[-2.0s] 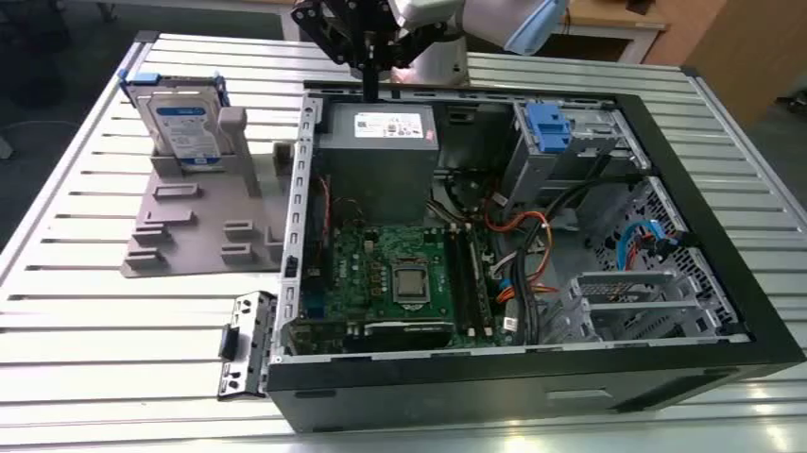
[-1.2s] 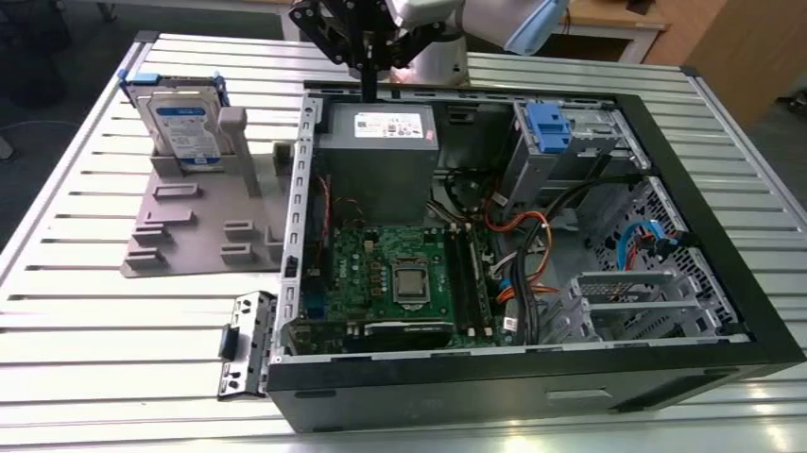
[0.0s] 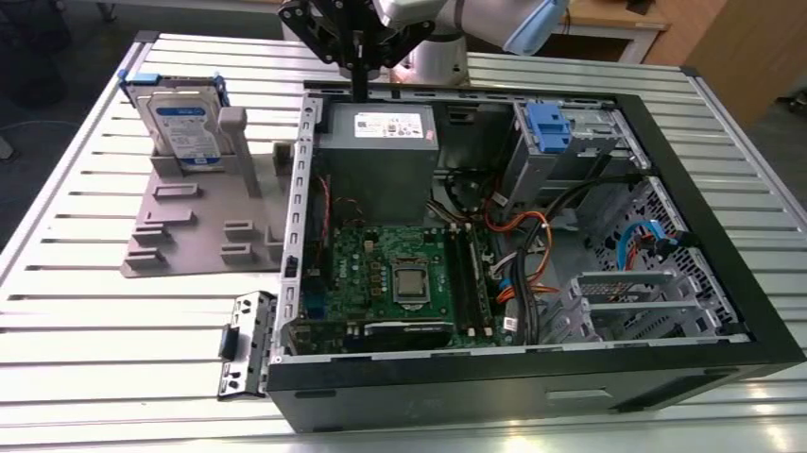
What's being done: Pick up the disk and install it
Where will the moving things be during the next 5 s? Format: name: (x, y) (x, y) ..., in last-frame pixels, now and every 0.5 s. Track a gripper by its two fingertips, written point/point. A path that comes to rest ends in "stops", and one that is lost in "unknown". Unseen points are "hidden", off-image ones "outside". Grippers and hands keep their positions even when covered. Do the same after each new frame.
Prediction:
gripper: (363, 97)/(362, 97) (360, 97)/(360, 97) (357, 96)/(357, 96) (353, 96)/(353, 96) (351, 96)/(351, 96) (348, 96)/(348, 96) (345, 96)/(345, 96) (341, 96)/(341, 96) (338, 96)/(338, 96) stops

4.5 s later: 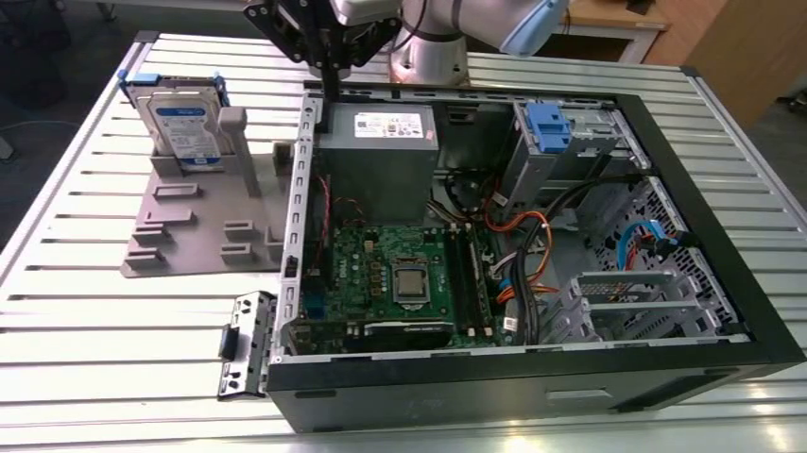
gripper: (335, 96)/(335, 96) (332, 96)/(332, 96) (328, 96)/(328, 96) (322, 95)/(322, 95) (316, 95)/(316, 95) (311, 95)/(311, 95) (306, 95)/(306, 95) (300, 95)/(300, 95) (295, 95)/(295, 95) (290, 95)/(290, 95) (286, 95)/(286, 95)

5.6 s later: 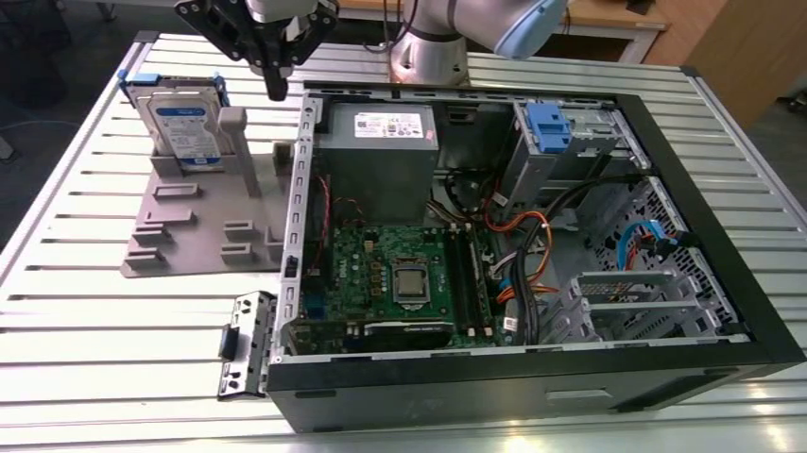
gripper: (281, 95)/(281, 95) (277, 95)/(277, 95) (273, 94)/(273, 94) (269, 94)/(269, 94) (265, 94)/(264, 94) (260, 94)/(260, 94) (256, 94)/(255, 94) (252, 94)/(251, 94) (247, 94)/(247, 94) (242, 95)/(242, 95) (237, 95)/(237, 95)

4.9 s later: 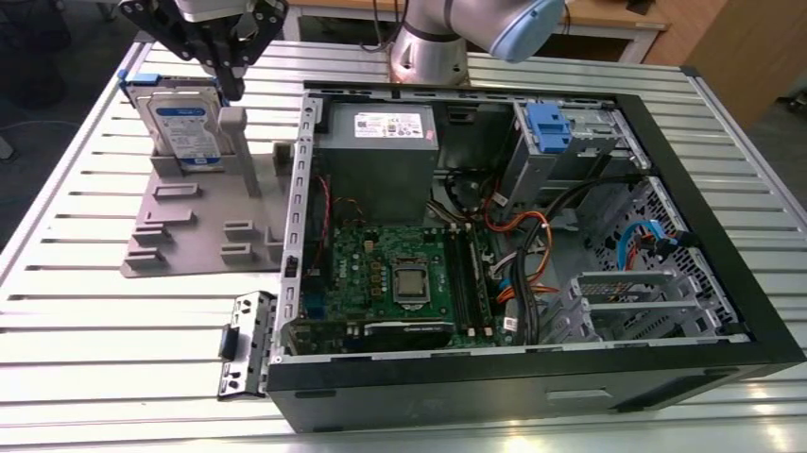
gripper: (238, 95)/(238, 95) (233, 95)/(233, 95) (228, 95)/(228, 95) (224, 95)/(224, 95) (220, 95)/(219, 95) (215, 96)/(215, 96) (211, 96)/(210, 96) (206, 96)/(206, 96) (203, 97)/(202, 97) stops

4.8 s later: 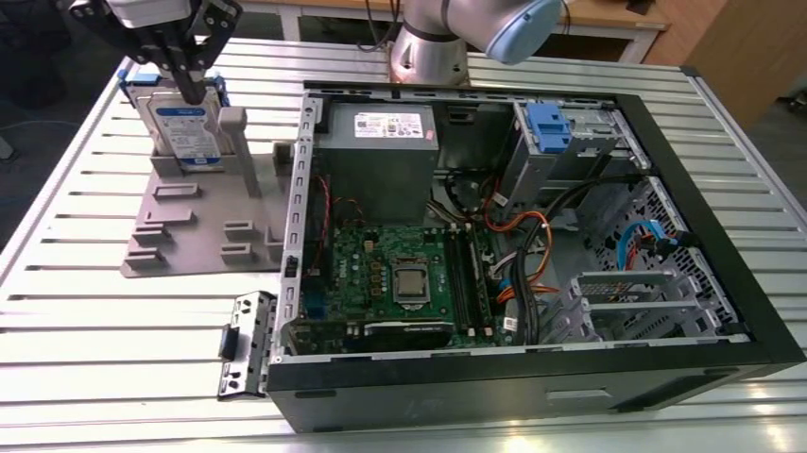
gripper: (199, 98)/(198, 98) (196, 99)/(195, 99) (193, 100)/(192, 100) (189, 101)/(189, 101) (186, 101)/(186, 101) (184, 102)/(184, 102) (181, 103)/(181, 103) (179, 104)/(178, 104) (176, 105)/(176, 105) stops

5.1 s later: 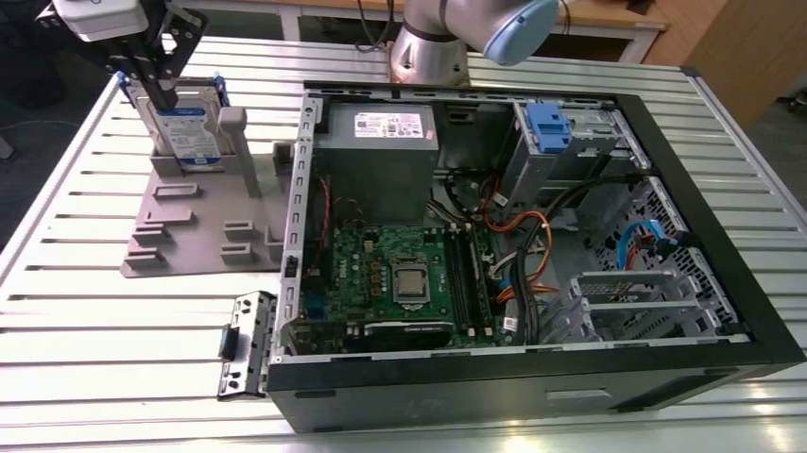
gripper: (170, 106)/(170, 106) (168, 107)/(168, 107) (166, 108)/(166, 108) (165, 108)/(165, 108) (165, 105)/(165, 105) (163, 104)/(163, 104) (161, 104)/(161, 104) (159, 105)/(158, 105) (156, 106)/(156, 106) stops

